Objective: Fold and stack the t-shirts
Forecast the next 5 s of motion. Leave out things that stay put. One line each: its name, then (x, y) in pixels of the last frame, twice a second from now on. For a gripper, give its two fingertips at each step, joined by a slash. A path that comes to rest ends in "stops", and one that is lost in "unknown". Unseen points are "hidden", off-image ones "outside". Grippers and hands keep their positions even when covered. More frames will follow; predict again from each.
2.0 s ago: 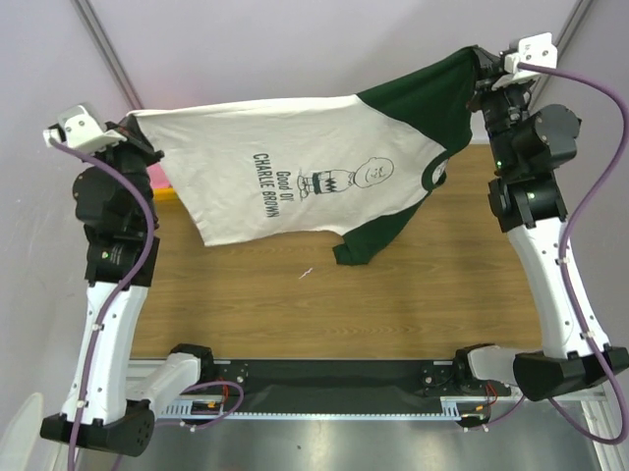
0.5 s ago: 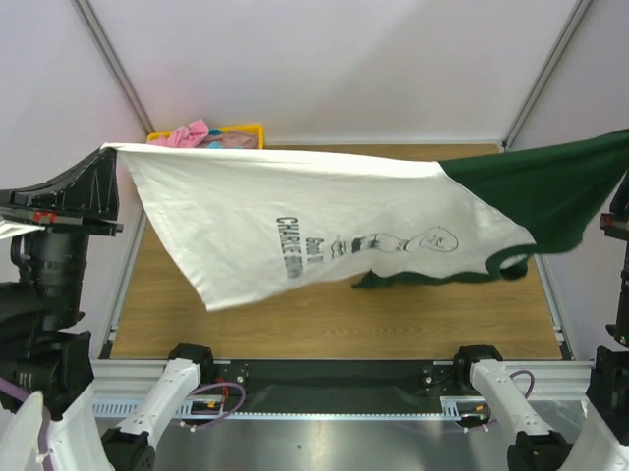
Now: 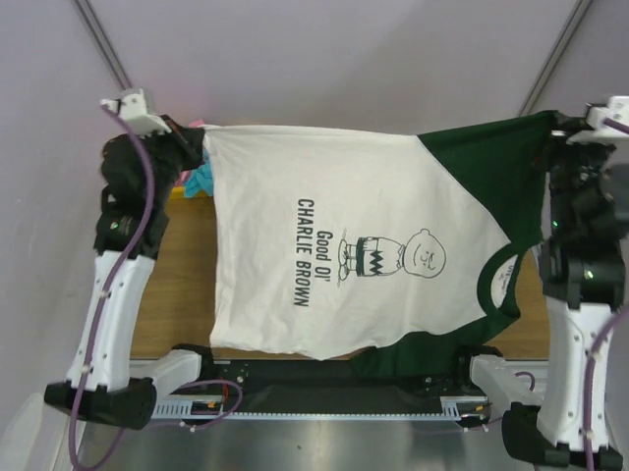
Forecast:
white and green Charlie Brown t-shirt: (368, 242) (378, 220) (382, 190) (404, 200) (393, 242) (392, 234) (391, 227) (389, 220) (386, 217) (380, 218) (373, 228)
robot's left gripper: (200, 128)/(200, 128) (240, 142)/(240, 142) (246, 111)/(246, 111) (219, 118)/(219, 118) (151, 151)/(151, 151) (137, 144)/(137, 144) (216, 151)/(216, 151) (214, 147)/(214, 147) (206, 146)/(206, 146) (206, 146)/(206, 146) (201, 148)/(201, 148)
robot's right gripper: (559, 112)/(559, 112) (508, 125)/(508, 125) (519, 96)/(519, 96) (595, 125)/(595, 125) outside outside (572, 150)/(572, 150) (551, 140)/(551, 140) (548, 140)/(548, 140) (538, 137)/(538, 137) (542, 139)/(542, 139)

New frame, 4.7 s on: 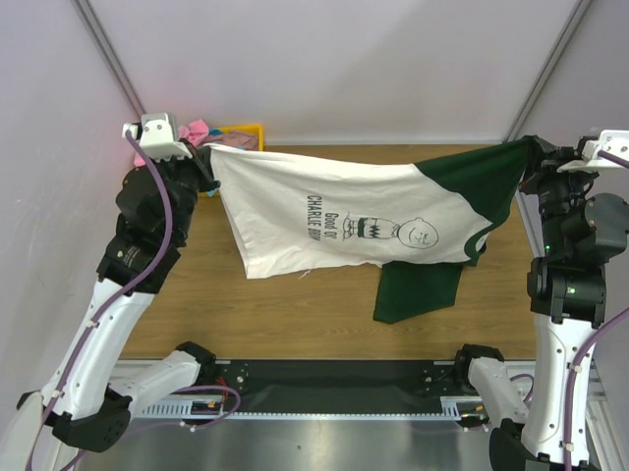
white and green Charlie Brown t-shirt: (378, 219) (371, 233) (363, 247) (360, 251) (360, 246) (360, 244) (360, 244) (359, 237) (361, 220) (361, 188) (360, 184)
robot's left gripper: (206, 146)/(206, 146) (185, 151)/(185, 151) (147, 169)/(147, 169) (155, 167)/(155, 167) (194, 159)/(194, 159) (222, 158)/(222, 158) (227, 163)/(227, 163) (227, 161)/(227, 161) (218, 154)/(218, 154) (175, 105)/(175, 105) (144, 91)/(144, 91)
robot's right gripper: (537, 137)/(537, 137) (554, 140)/(554, 140) (579, 163)/(579, 163) (572, 162)/(572, 162) (533, 152)/(533, 152) (504, 157)/(504, 157) (492, 154)/(492, 154) (482, 149)/(482, 149) (496, 112)/(496, 112) (556, 61)/(556, 61) (609, 48)/(609, 48)

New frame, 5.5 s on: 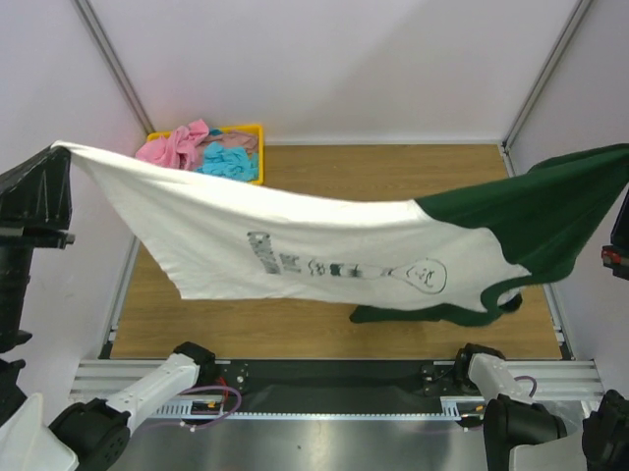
white and green Charlie Brown t-shirt: (354, 242) (352, 261) (358, 263) (353, 260) (353, 259) (352, 259) (352, 259) (352, 257) (353, 254) (354, 250) (355, 249)
robot's left gripper: (67, 137)/(67, 137) (189, 123)/(189, 123) (242, 166)/(242, 166) (249, 168)/(249, 168) (247, 167)/(247, 167) (247, 168)/(247, 168) (245, 172)/(245, 172) (244, 173)/(244, 173) (250, 172)/(250, 172) (258, 160)/(258, 160) (259, 155)/(259, 155)
robot's right gripper: outside (544, 109)/(544, 109) (474, 167)/(474, 167) (467, 165)/(467, 165) (464, 160)/(464, 160) (461, 160)/(461, 160) (462, 160)/(462, 160) (456, 152)/(456, 152) (448, 147)/(448, 147) (444, 136)/(444, 136) (438, 135)/(438, 135)

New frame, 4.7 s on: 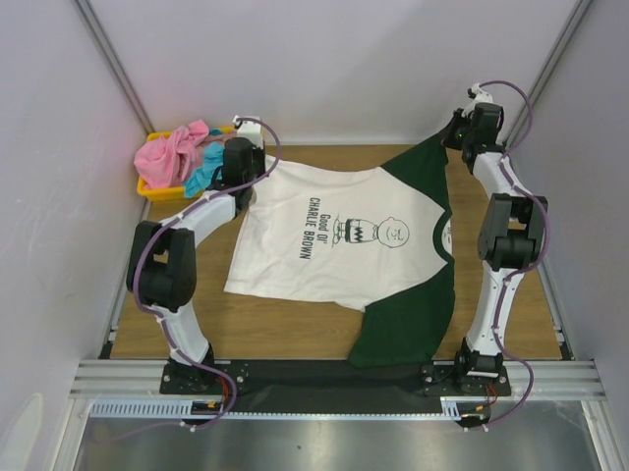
white and green Charlie Brown t-shirt: (355, 248) (355, 249) (355, 249) (354, 253) (354, 257) (353, 262) (353, 264) (353, 264) (367, 258) (387, 250) (395, 246)
robot's left gripper: (260, 157)/(260, 157) (257, 153)/(257, 153) (257, 157)/(257, 157) (256, 163)/(256, 163) (257, 168)/(257, 168) (257, 173)/(257, 173) (256, 182)/(256, 182) (260, 183)/(260, 183) (265, 185)/(265, 185) (275, 189)/(275, 189) (281, 173)/(281, 173)
robot's right gripper: (441, 134)/(441, 134) (437, 145)/(437, 145) (439, 144)/(439, 144) (442, 153)/(442, 153) (448, 175)/(448, 175) (459, 178)/(459, 178) (456, 198)/(456, 198) (427, 235)/(427, 235) (437, 225)/(437, 225) (458, 214)/(458, 214) (468, 182)/(468, 182)

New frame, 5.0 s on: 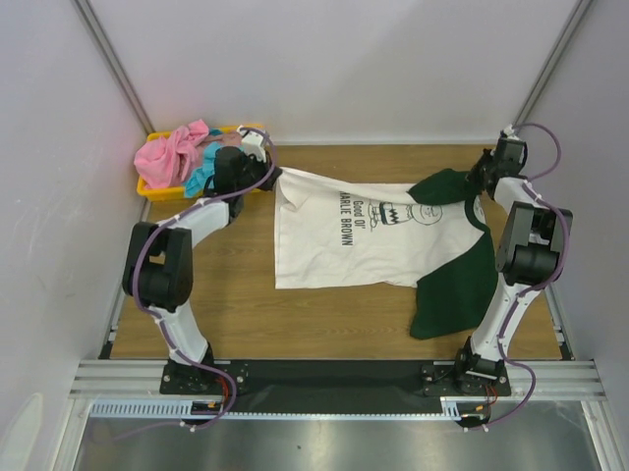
white and green Charlie Brown t-shirt: (395, 246) (393, 237) (393, 232) (393, 230) (393, 229) (393, 231) (393, 232) (393, 236) (394, 242) (394, 246) (394, 247)
robot's left gripper: (281, 171)/(281, 171) (284, 152)/(284, 152) (282, 151)/(282, 151) (283, 150)/(283, 150) (281, 152)/(281, 152) (281, 155)/(281, 155) (279, 164)/(279, 164) (279, 168)/(279, 168) (277, 188)/(277, 188) (276, 191)/(276, 191) (276, 201)/(276, 201)
robot's right gripper: (468, 177)/(468, 177) (464, 145)/(464, 145) (460, 132)/(460, 132) (457, 127)/(457, 127) (463, 121)/(463, 121) (459, 137)/(459, 137) (471, 130)/(471, 130) (475, 144)/(475, 144) (480, 159)/(480, 159) (479, 178)/(479, 178) (479, 189)/(479, 189)

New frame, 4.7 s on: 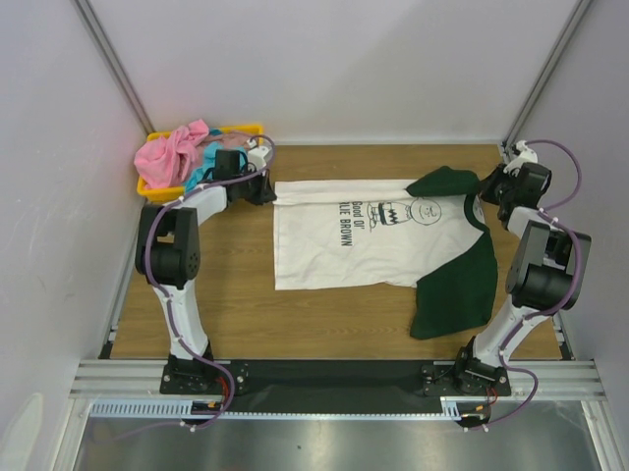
robot's left gripper: (276, 198)/(276, 198) (275, 205)/(275, 205) (275, 207)/(275, 207) (267, 202)/(281, 209) (282, 172)/(307, 180) (288, 184)/(315, 183) (288, 192)/(314, 191) (288, 191)/(314, 190) (288, 192)/(313, 191) (288, 193)/(314, 192) (294, 192)/(319, 191)
robot's right gripper: (479, 184)/(479, 184) (481, 196)/(481, 196) (482, 203)/(482, 203) (470, 204)/(486, 210) (457, 155)/(486, 165) (438, 160)/(464, 171) (443, 171)/(462, 179) (439, 167)/(456, 173) (438, 170)/(452, 174) (447, 174)/(447, 174) (452, 181)/(452, 181)

